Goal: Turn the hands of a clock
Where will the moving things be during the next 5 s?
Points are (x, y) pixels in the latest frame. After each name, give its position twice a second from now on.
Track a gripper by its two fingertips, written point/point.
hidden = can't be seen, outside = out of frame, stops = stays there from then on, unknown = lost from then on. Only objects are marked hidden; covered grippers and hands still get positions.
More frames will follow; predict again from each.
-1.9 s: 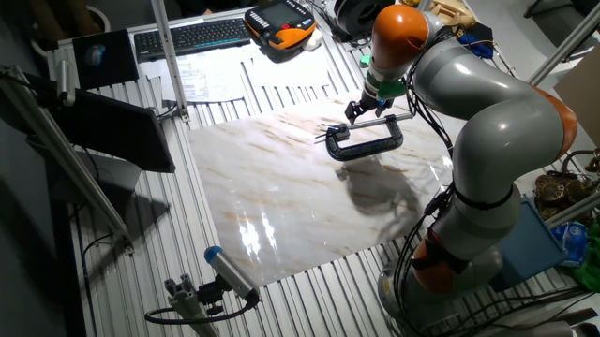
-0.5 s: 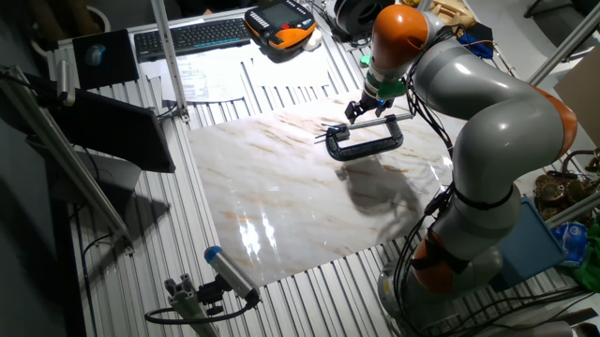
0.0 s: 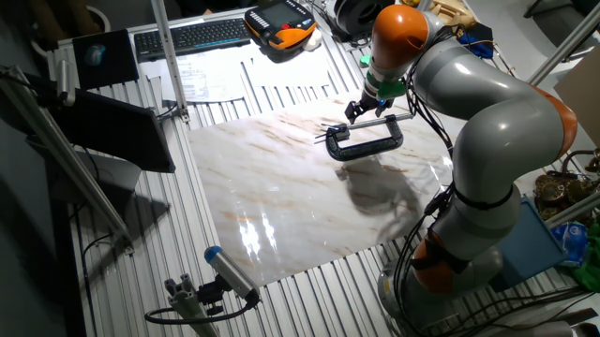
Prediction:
gripper: (352, 121)/(375, 115) (353, 121)/(373, 116) (357, 121)/(368, 118) (358, 122)/(359, 121) (351, 128)/(351, 128) (345, 131)/(345, 131) (340, 133)/(340, 133) (337, 135)/(337, 135) stops

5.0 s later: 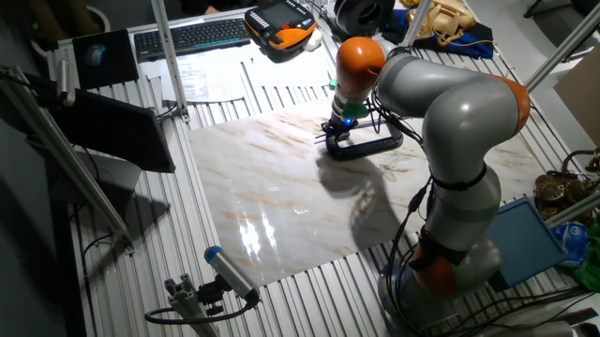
gripper: (335, 137)/(335, 137) (335, 137)/(335, 137) (331, 139)/(331, 139) (324, 140)/(324, 140) (321, 139)/(321, 139) (320, 139)/(320, 139) (320, 140)/(320, 140) (319, 139)/(319, 139) (318, 137)/(318, 137) stops

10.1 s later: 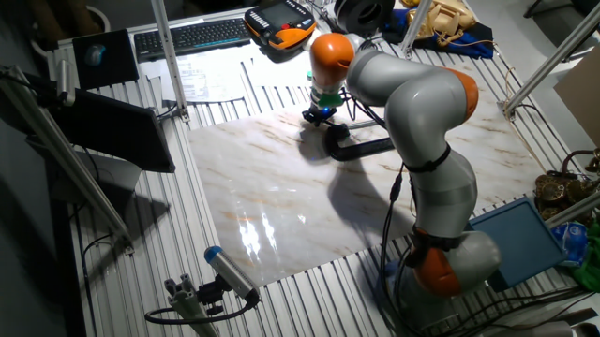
thin black clock hands: (326, 126) (327, 125) (328, 123) (329, 123) (331, 121) (332, 120) stops
gripper: (317, 122)/(317, 122) (318, 121)/(318, 121) (320, 118)/(320, 118) (321, 117)/(321, 117) (323, 114)/(323, 114) (324, 113)/(324, 113) (326, 110)/(326, 110) stops

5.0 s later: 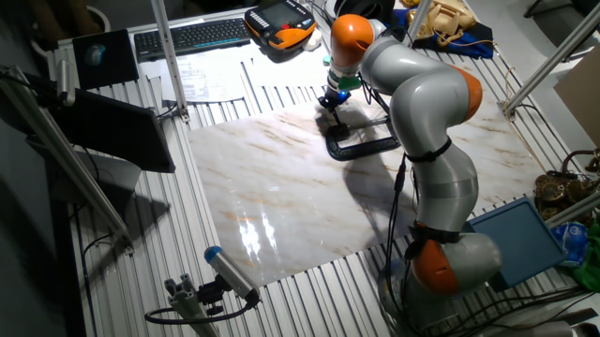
gripper: (330, 110)/(330, 110) (327, 108)/(327, 108) (328, 105)/(328, 105) (327, 104)/(327, 104) (325, 103)/(325, 103) (330, 103)/(330, 103) (333, 104)/(333, 104) (333, 104)/(333, 104) (333, 106)/(333, 106) (333, 113)/(333, 113) (342, 117)/(342, 117)

